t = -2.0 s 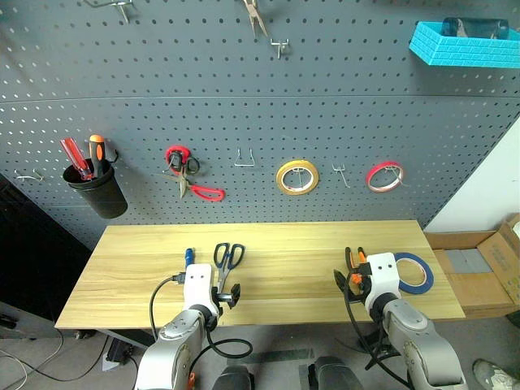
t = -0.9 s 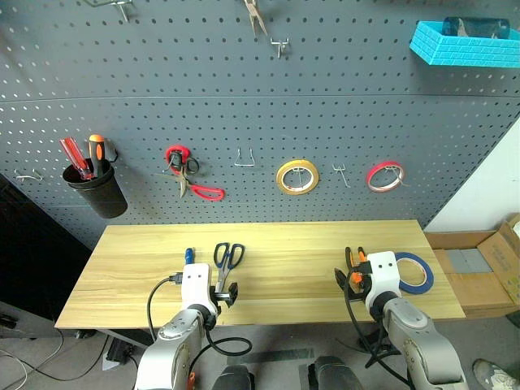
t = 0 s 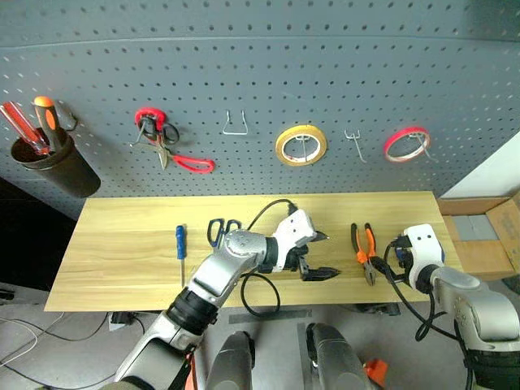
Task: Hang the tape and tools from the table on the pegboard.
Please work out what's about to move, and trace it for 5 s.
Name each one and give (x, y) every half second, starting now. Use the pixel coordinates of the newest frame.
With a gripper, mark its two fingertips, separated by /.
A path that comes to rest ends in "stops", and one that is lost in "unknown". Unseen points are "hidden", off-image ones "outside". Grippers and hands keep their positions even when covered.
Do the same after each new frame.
blue tape roll: (421, 252) (417, 242) (417, 239) (413, 236) (403, 230) (392, 217) (363, 198) (331, 180) (333, 174) (342, 166) (353, 158)
orange and black pliers: (365, 252) (365, 244) (365, 242) (365, 241) (364, 245) (357, 256) (355, 259) (353, 262) (354, 258) (359, 251) (359, 247)
blue-handled scissors: (221, 245) (217, 239) (217, 236) (216, 235) (219, 241) (223, 257) (223, 261) (223, 265) (223, 259) (220, 251) (219, 246)
blue screwdriver: (181, 253) (176, 246) (176, 243) (175, 243) (177, 248) (185, 262) (185, 266) (186, 270) (185, 265) (181, 258) (179, 252)
left gripper: (329, 237)/(341, 272) (351, 239)/(362, 277) (345, 241)/(356, 279) (342, 233)/(355, 270) (326, 215)/(343, 247) (287, 209)/(310, 233) (291, 198)/(316, 221) (294, 188)/(321, 212) (281, 239)/(304, 269) (281, 261)/(301, 295) (283, 259)/(305, 293)
right gripper: (369, 258)/(400, 240) (386, 254)/(411, 234) (390, 242)/(417, 231) (394, 238)/(405, 233) (388, 239)/(396, 231) (370, 240)/(377, 230) (352, 224)/(363, 210) (336, 216)/(354, 193) (330, 232)/(358, 221) (334, 232)/(364, 225) (338, 238)/(363, 227)

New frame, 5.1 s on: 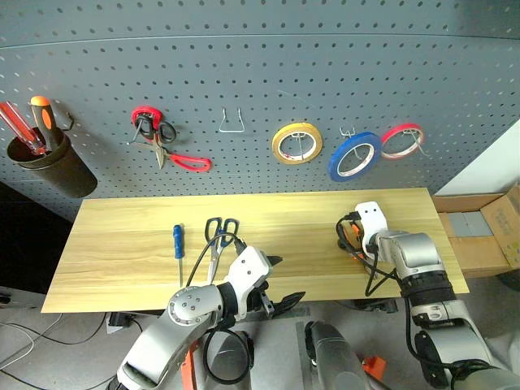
blue tape roll: (355, 157) (353, 157) (351, 159) (364, 173) (359, 178) (359, 173) (368, 159) (363, 159) (361, 155) (355, 150) (356, 150)
orange and black pliers: (359, 247) (360, 246) (315, 233) (263, 129) (241, 71) (239, 74) (239, 81) (251, 100) (240, 96) (227, 92) (229, 92)
blue-handled scissors: (219, 245) (219, 245) (222, 243) (232, 251) (233, 256) (231, 250) (230, 238) (229, 238) (225, 239) (216, 238) (218, 238)
blue screwdriver: (179, 251) (179, 251) (182, 249) (194, 255) (197, 258) (194, 252) (192, 241) (191, 242) (184, 243) (176, 244) (178, 244)
left gripper: (283, 258)/(305, 292) (284, 257)/(308, 290) (250, 246)/(280, 277) (174, 201)/(220, 216) (152, 157)/(203, 168) (185, 159)/(230, 167) (200, 166)/(243, 176) (205, 171)/(247, 181) (202, 217)/(244, 221) (191, 248)/(233, 251) (190, 252)/(226, 254)
right gripper: (338, 241)/(362, 227) (341, 233)/(357, 226) (296, 231)/(312, 213) (243, 121)/(277, 104) (218, 59)/(260, 44) (216, 62)/(255, 48) (217, 69)/(253, 54) (230, 114)/(274, 90) (273, 211)/(298, 192) (284, 252)/(279, 304) (279, 254)/(275, 303)

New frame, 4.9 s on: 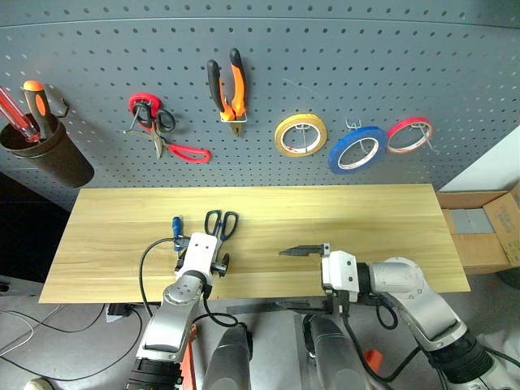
blue tape roll: (357, 150) (350, 150) (359, 153) (374, 162) (368, 169) (362, 169) (359, 167) (368, 158) (370, 149) (368, 145) (374, 149)
orange and black pliers: (229, 92) (227, 92) (236, 93) (256, 102) (257, 112) (256, 113) (253, 111) (249, 96) (244, 83) (239, 77) (245, 81)
blue-handled scissors: (218, 238) (219, 236) (213, 237) (184, 206) (178, 171) (184, 154) (187, 144) (179, 135) (168, 124) (161, 120) (169, 121)
blue screwdriver: (178, 244) (177, 244) (182, 243) (193, 243) (193, 248) (193, 249) (192, 248) (187, 242) (182, 237) (179, 237) (164, 216)
left gripper: (186, 251)/(227, 253) (207, 253)/(218, 254) (202, 255)/(211, 256) (177, 229)/(188, 231) (171, 197)/(187, 200) (171, 192)/(201, 198) (168, 196)/(211, 203) (154, 221)/(197, 226) (151, 230)/(190, 233) (169, 220)/(185, 221) (162, 198)/(175, 199)
right gripper: (279, 253)/(275, 303) (281, 254)/(278, 303) (288, 232)/(278, 278) (291, 196)/(272, 238) (290, 174)/(266, 216) (288, 176)/(265, 218) (284, 181)/(263, 223) (264, 196)/(247, 239) (256, 202)/(241, 245) (258, 202)/(243, 243) (256, 194)/(241, 238)

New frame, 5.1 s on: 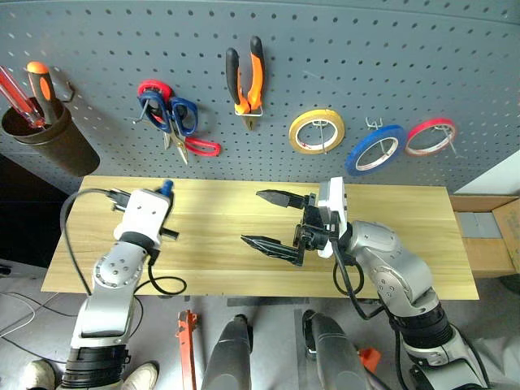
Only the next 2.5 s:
blue tape roll: (375, 150) (374, 167) (359, 166) stops
orange and black pliers: (246, 82) (263, 106) (252, 107) (252, 109) (253, 111) (253, 113)
blue-handled scissors: (171, 122) (194, 136) (180, 140) (184, 141) (185, 142) (187, 144)
blue screwdriver: (161, 210) (67, 102) (59, 69) (70, 100) (86, 123) (97, 136)
left gripper: (159, 193)/(172, 194) (51, 73)/(75, 78) (45, 42)/(65, 44) (50, 78)/(86, 80) (59, 106)/(116, 109) (107, 154)/(168, 154)
right gripper: (256, 193)/(240, 236) (237, 137)/(214, 181) (227, 126)/(197, 163) (248, 135)/(219, 175) (269, 144)/(241, 185) (296, 168)/(266, 205)

